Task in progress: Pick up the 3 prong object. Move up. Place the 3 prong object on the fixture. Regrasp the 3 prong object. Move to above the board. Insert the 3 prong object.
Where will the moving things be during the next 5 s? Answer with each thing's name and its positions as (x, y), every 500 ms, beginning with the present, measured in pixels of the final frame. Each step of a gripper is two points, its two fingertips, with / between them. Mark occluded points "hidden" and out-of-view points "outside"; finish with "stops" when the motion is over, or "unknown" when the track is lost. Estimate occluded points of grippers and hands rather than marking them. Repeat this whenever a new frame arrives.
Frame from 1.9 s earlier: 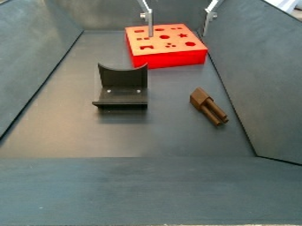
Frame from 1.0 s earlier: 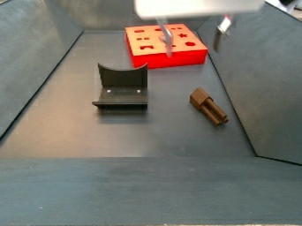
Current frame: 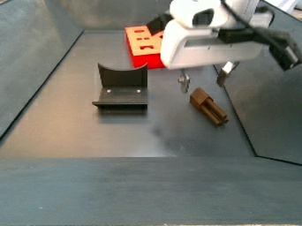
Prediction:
brown three-prong object: (208, 106) (208, 106) (206, 105) (205, 105) (203, 104) (204, 97) (209, 84) (215, 66) (221, 47) (214, 29) (192, 20)
gripper: (186, 91)/(217, 86) (182, 103)/(211, 97) (181, 107)/(210, 101) (189, 104)/(202, 101) (189, 103)/(202, 100) (189, 95)/(203, 93) (192, 82)/(206, 80) (194, 68)/(209, 66) (198, 50)/(214, 49) (198, 31)/(215, 31) (177, 24)/(195, 24)

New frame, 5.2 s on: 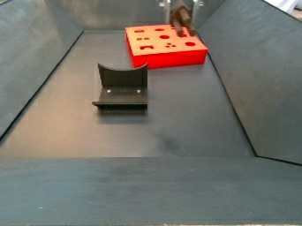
brown three-prong object: (182, 17) (168, 15) (149, 20) (130, 24) (119, 25) (123, 61) (122, 79) stops
gripper: (170, 22)/(188, 22) (157, 18)/(174, 19) (141, 21)/(159, 22) (120, 21)/(138, 23) (110, 21)/(129, 21) (113, 52)/(130, 52) (114, 72)/(129, 71) (108, 73)/(135, 72) (100, 56)/(136, 55) (96, 31)/(135, 29) (99, 6)/(138, 4)

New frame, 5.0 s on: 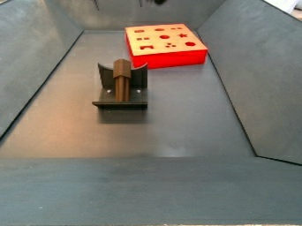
gripper: (99, 6)/(138, 4) (99, 8)/(138, 5) (99, 10)/(139, 7) (100, 9)/(141, 7) (100, 8)/(142, 6) (103, 7)/(146, 3) (103, 6)/(145, 2) (101, 6)/(145, 2) (101, 5)/(144, 3) (104, 34)/(143, 31) (107, 57)/(143, 55)

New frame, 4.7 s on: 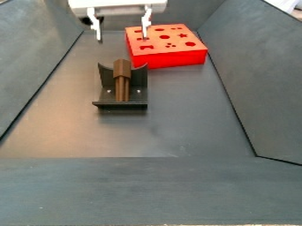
brown three-prong object: (122, 79) (122, 79) (122, 79) (123, 71) (124, 54) (126, 29) (127, 9) (128, 1) hidden hidden hidden
gripper: (105, 43)/(143, 41) (107, 64)/(143, 62) (107, 78)/(141, 75) (117, 74)/(132, 73) (118, 52)/(134, 51) (119, 27)/(136, 25) outside outside outside outside outside

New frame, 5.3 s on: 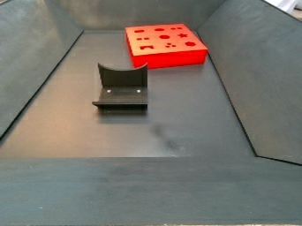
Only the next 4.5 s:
brown three-prong object: hidden hidden hidden (167, 1) (168, 14) (175, 25) (173, 27) (171, 30) (170, 32) (170, 32)
gripper: outside outside outside outside (161, 6)/(170, 8) (171, 21)/(180, 24) (169, 21)/(178, 25) (166, 26)/(175, 30) (166, 27)/(175, 31) (165, 28)/(174, 32)

